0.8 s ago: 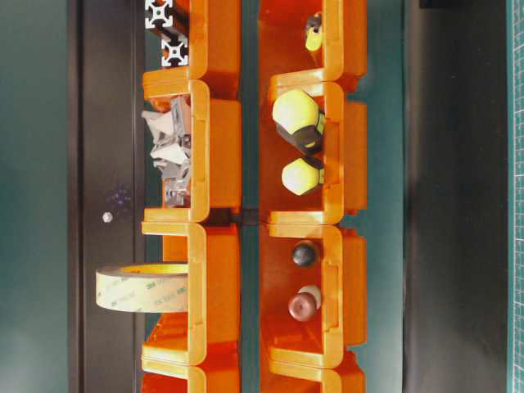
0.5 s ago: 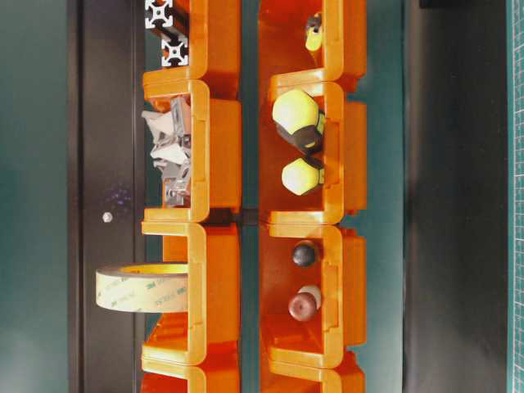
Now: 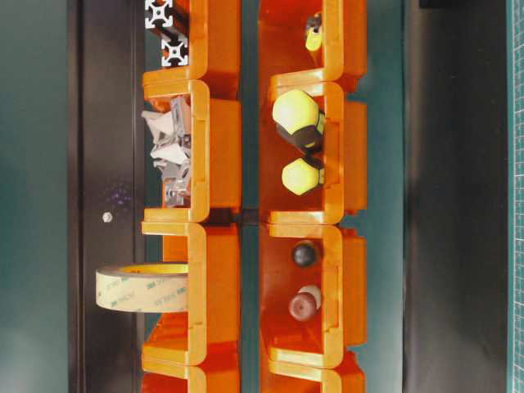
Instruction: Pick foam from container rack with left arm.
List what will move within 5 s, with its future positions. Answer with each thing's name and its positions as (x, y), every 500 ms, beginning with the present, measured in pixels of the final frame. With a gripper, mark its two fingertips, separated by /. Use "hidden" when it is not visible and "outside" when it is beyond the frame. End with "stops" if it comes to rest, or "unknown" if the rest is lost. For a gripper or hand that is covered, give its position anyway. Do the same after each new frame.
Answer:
roll of 3M foam tape: (154, 287) (154, 287) (154, 287) (154, 287) (154, 287) (138, 283) (41, 247) (47, 247) (389, 274) (410, 292) hidden
black two-finger gripper: outside outside outside (61, 263)/(128, 307) (97, 236)/(152, 298) (97, 237)/(115, 267) (11, 218)/(28, 244) (37, 229)/(59, 258) (440, 275)/(468, 308) (461, 305)/(488, 336) (456, 308)/(499, 355)

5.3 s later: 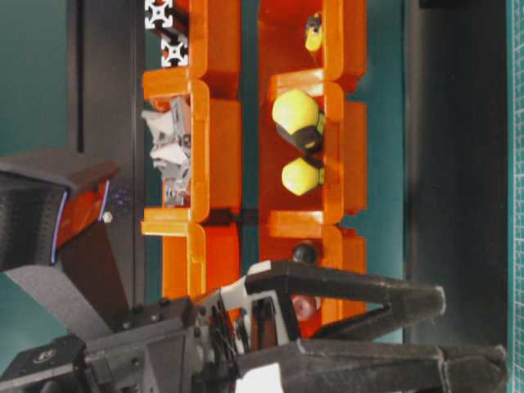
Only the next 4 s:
black two-finger gripper: (443, 300)/(504, 363) (340, 308)/(363, 381) outside outside outside outside outside outside outside

